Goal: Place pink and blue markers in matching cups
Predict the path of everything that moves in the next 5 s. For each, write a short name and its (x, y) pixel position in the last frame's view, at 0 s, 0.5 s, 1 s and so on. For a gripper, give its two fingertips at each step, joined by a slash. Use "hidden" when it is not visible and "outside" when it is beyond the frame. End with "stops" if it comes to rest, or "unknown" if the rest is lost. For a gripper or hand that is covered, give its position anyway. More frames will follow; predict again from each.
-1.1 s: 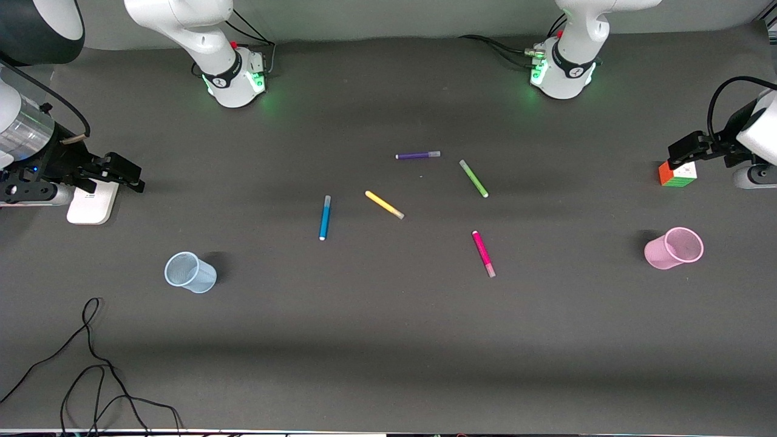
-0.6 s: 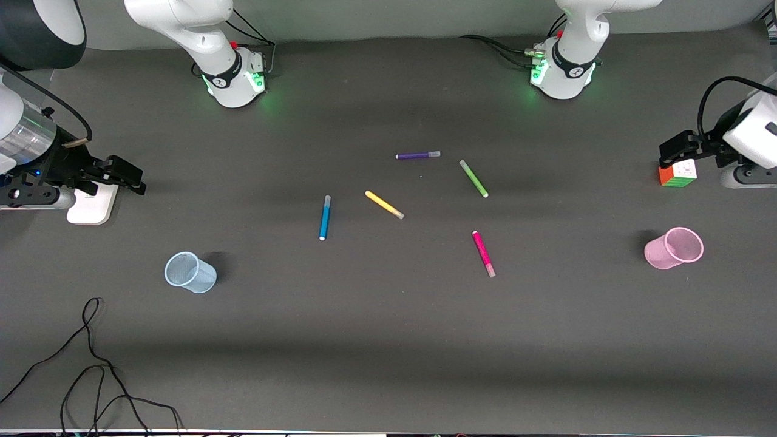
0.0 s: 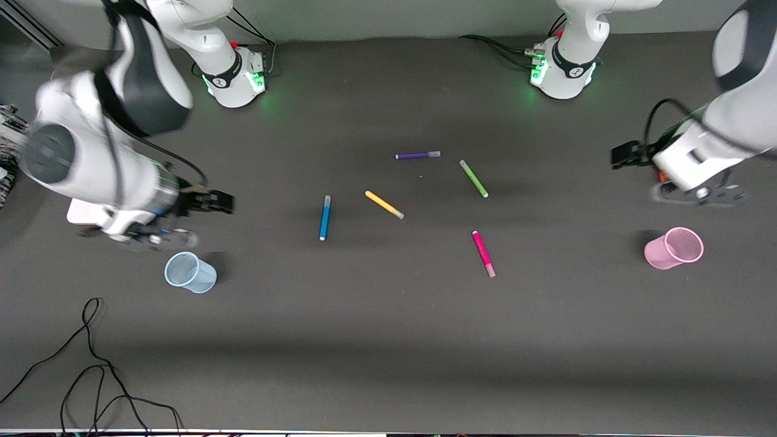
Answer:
blue marker: (325, 217) (325, 217) (325, 217) (325, 217) (324, 217) (321, 218) (291, 228) (230, 246) (161, 264) (165, 270) (170, 273)
pink marker: (483, 254) (483, 254) (483, 254) hidden hidden hidden (562, 212) (607, 212) (694, 210) (687, 221) (690, 231)
robot's left gripper: (615, 165)/(662, 168) (530, 204)/(569, 203) (478, 226)/(512, 221) (469, 240)/(493, 235) (465, 238)/(481, 234) (470, 237)/(476, 236) (502, 213)/(509, 211) (620, 177)/(628, 177) (699, 173)/(708, 174) (695, 184)/(703, 185) (696, 197)/(704, 199)
robot's right gripper: (190, 212)/(229, 209) (260, 230)/(296, 228) (298, 246)/(330, 247) (307, 238)/(334, 239) (312, 234)/(330, 234) (317, 233)/(323, 234) (291, 246)/(297, 247) (220, 263)/(227, 263) (150, 279)/(158, 277) (154, 286)/(161, 284) (159, 289)/(167, 287)

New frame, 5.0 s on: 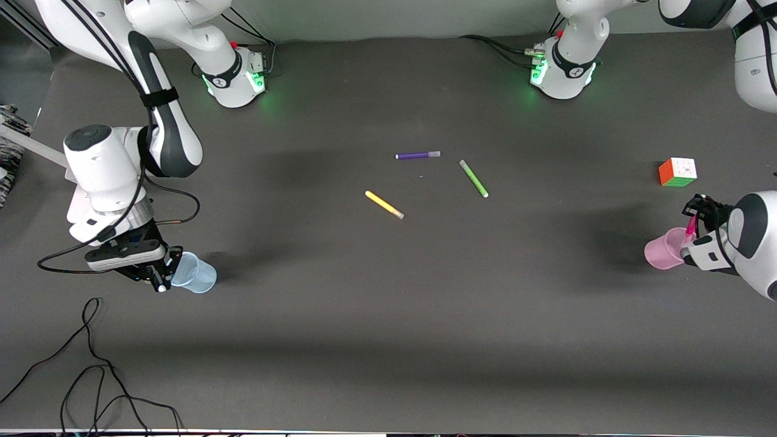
blue marker: (170, 273) (179, 274) (188, 276) stops
pink marker: (690, 231) (681, 237) (673, 244) stops
robot's left gripper: (696, 197)/(704, 199) (690, 199)/(702, 202) (678, 202)/(716, 210) (675, 198)/(721, 202) (639, 166)/(686, 164) (663, 168)/(716, 166) (674, 162)/(731, 159) (683, 156)/(738, 155) (679, 151)/(733, 151) (677, 149)/(731, 148) (673, 146)/(725, 145)
robot's right gripper: (159, 289)/(167, 287) (157, 290)/(174, 287) (145, 287)/(186, 279) (138, 277)/(179, 268) (122, 247)/(164, 239) (88, 198)/(134, 191) (73, 175)/(120, 169) (83, 189)/(129, 185) (78, 190)/(123, 186) (84, 189)/(129, 185) (88, 192)/(132, 189)

